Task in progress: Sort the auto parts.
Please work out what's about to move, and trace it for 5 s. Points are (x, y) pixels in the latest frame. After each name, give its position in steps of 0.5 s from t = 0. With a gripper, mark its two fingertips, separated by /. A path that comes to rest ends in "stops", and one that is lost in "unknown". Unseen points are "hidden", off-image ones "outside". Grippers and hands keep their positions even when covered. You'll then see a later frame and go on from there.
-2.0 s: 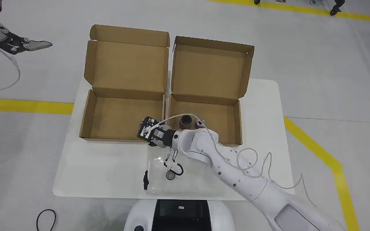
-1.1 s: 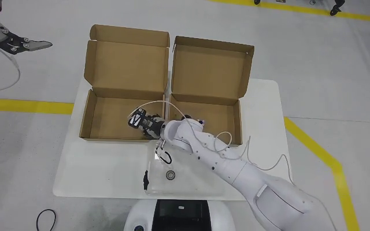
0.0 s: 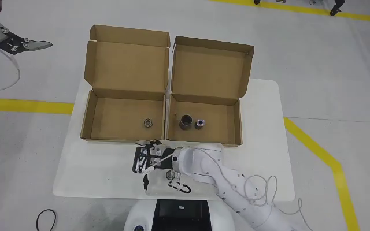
small metal bearing: (171, 175) hidden hidden (171, 175) (170, 173) (167, 167) (162, 160) (156, 146) (150, 132) (144, 119) (138, 105)
right gripper: (139, 162)/(135, 143) (157, 177)/(157, 162) (163, 181)/(162, 165) (166, 183)/(165, 167) (168, 179)/(166, 166) (165, 172)/(165, 162) (159, 164)/(161, 154) (152, 152)/(156, 138) (145, 139)/(150, 122) (138, 127)/(144, 107) (131, 115)/(138, 92)

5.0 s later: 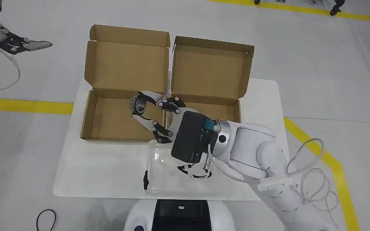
small metal bearing: (138, 105) (144, 110) (150, 113) (147, 115) hidden hidden hidden hidden hidden (144, 116) (144, 116)
right gripper: (131, 115)/(138, 92) (138, 118)/(145, 100) (145, 119)/(151, 105) (143, 120)/(149, 108) (144, 121)/(148, 111) (143, 121)/(148, 111) (141, 122)/(148, 110) (136, 123)/(143, 110) (150, 128)/(162, 110) (175, 134)/(197, 109) (204, 140)/(233, 116)

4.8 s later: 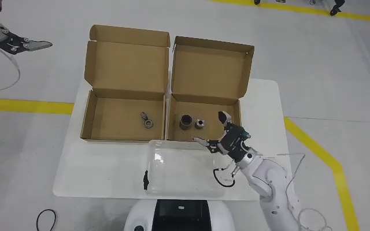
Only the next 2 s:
right gripper: (193, 138)/(220, 111) (220, 144)/(252, 122) (235, 154)/(272, 135) (236, 157)/(275, 138) (236, 158)/(276, 139)

